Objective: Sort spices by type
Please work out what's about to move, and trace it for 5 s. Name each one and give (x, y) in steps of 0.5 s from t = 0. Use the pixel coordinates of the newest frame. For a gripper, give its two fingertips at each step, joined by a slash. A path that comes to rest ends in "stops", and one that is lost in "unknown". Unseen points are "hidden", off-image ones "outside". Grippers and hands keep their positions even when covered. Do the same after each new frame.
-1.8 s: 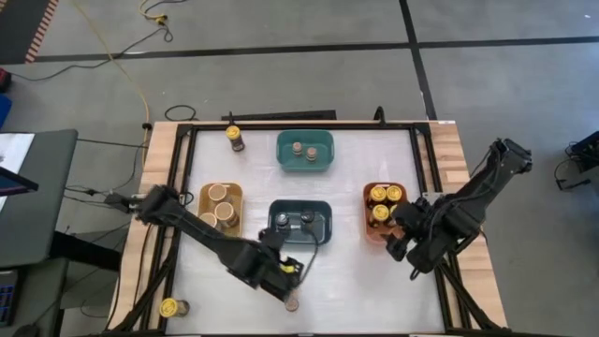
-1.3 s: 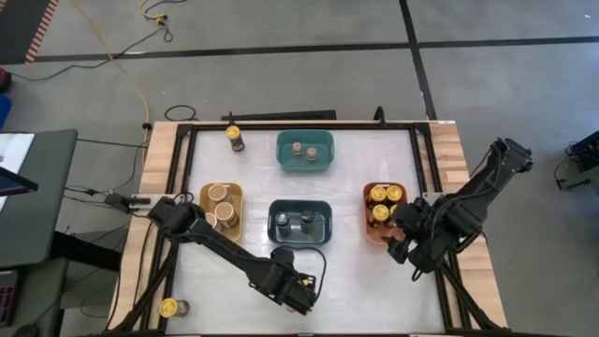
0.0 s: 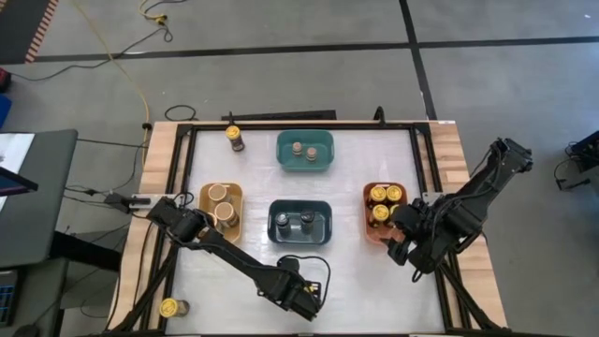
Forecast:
robot's left gripper: (286, 288)/(301, 290) (289, 286)/(300, 288) (288, 260)/(299, 264) (284, 180)/(294, 187) (286, 151)/(293, 158) (285, 149)/(291, 156) (287, 156)/(292, 163) (288, 156)/(294, 162) (289, 155)/(295, 161) (288, 154)/(296, 161) (286, 147)/(297, 155)
robot's right gripper: (380, 240)/(391, 219) (379, 241)/(390, 220) (378, 242)/(389, 221) (374, 235)/(387, 216) (365, 211)/(384, 201) (357, 195)/(377, 190) stops

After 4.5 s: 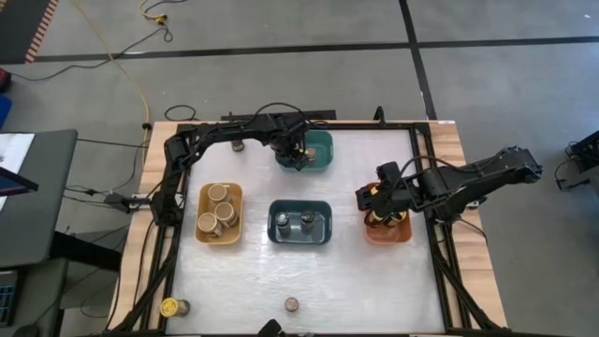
robot's left gripper: (288, 154)/(296, 161) (286, 147)/(297, 155) (267, 115)/(278, 125) (227, 112)/(238, 122) (221, 123)/(233, 133) (224, 120)/(236, 129) (234, 122)/(246, 131) (229, 127)/(244, 137) (228, 131)/(243, 140) stops

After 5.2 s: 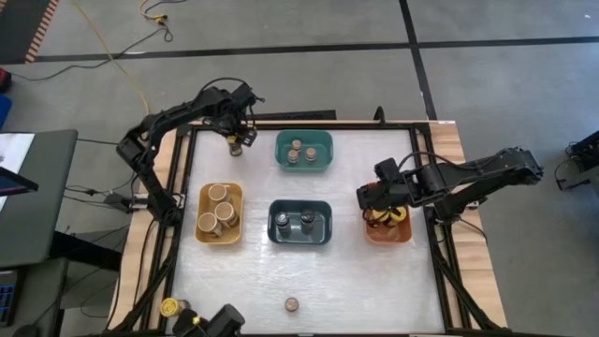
spice bottle with yellow lid: (234, 144) (260, 176) (285, 208) (289, 211) (292, 213) (295, 213) (297, 210) (299, 208) (300, 207) (302, 206) (332, 191)
robot's left gripper: (228, 136)/(239, 141) (242, 147)/(254, 154) (277, 195)/(288, 204) (281, 217)/(292, 226) (284, 206)/(296, 214) (281, 201)/(292, 210) (282, 199)/(294, 209) (288, 197)/(299, 206) (288, 196)/(299, 206) (286, 193)/(299, 206) (244, 162)/(260, 177)
robot's right gripper: (357, 191)/(377, 183) (378, 207)/(394, 194) (372, 219)/(374, 199) (342, 234)/(340, 209) (304, 229)/(309, 204) (288, 231)/(294, 208) (288, 220)/(295, 200) (288, 219)/(294, 201) (289, 217)/(294, 203) (298, 217)/(302, 203) (328, 204)/(336, 191)

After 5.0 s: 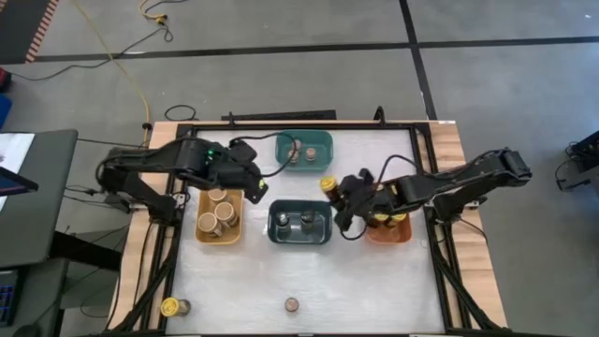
spice bottle with yellow lid: (332, 191) (356, 197) (322, 198) (307, 195) stops
robot's left gripper: (244, 162)/(260, 177) (275, 182)/(282, 199) (290, 181)/(292, 202) (292, 183)/(292, 203) (301, 190)/(302, 208) (305, 192)/(306, 210) (305, 194)/(306, 208) (305, 194)/(306, 207) (305, 194)/(306, 207) (304, 195)/(305, 208) (300, 200)/(302, 212)
robot's right gripper: (328, 204)/(336, 191) (348, 206)/(356, 193) (312, 208)/(316, 194) (294, 208)/(293, 193) (299, 202)/(298, 186) (298, 205)/(297, 189) (298, 202)/(297, 187) (298, 203)/(297, 187) (297, 202)/(297, 186) (298, 204)/(297, 187) (316, 212)/(316, 187)

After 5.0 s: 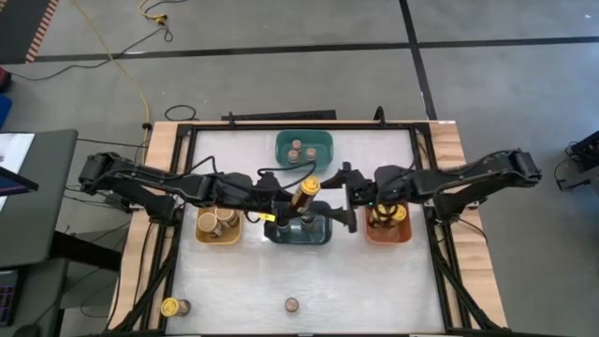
spice bottle with yellow lid: (304, 195) (300, 202) (297, 208) (297, 207) (297, 206) (297, 206) (297, 205) (303, 200) (329, 200) (372, 216) (396, 225)
robot's left gripper: (300, 200)/(302, 212) (293, 207)/(293, 221) (288, 208)/(289, 222) (288, 208)/(288, 222) (287, 208)/(288, 222) (289, 207)/(290, 221) (289, 205)/(291, 220) (288, 197)/(293, 213) (284, 187)/(287, 206) stops
robot's right gripper: (316, 212)/(316, 187) (317, 212)/(318, 189) (312, 211)/(313, 187) (297, 216)/(299, 191) (299, 215)/(301, 192) (299, 212)/(300, 195) (298, 211)/(300, 195) (301, 206)/(303, 190) (331, 200)/(335, 187) (376, 217)/(384, 205) (396, 227)/(407, 215)

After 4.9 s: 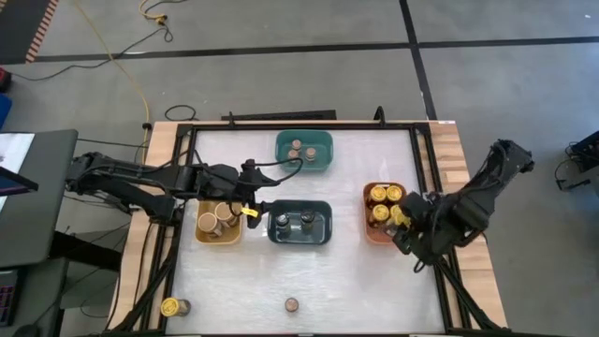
robot's right gripper: (394, 226)/(405, 214) (400, 231)/(411, 220) (398, 232)/(410, 222) (392, 233)/(404, 223) (391, 233)/(404, 223) (391, 235)/(406, 223) (392, 234)/(410, 221) (388, 235)/(402, 220) (353, 247)/(352, 221) (334, 276)/(327, 251) (303, 289)/(299, 263)

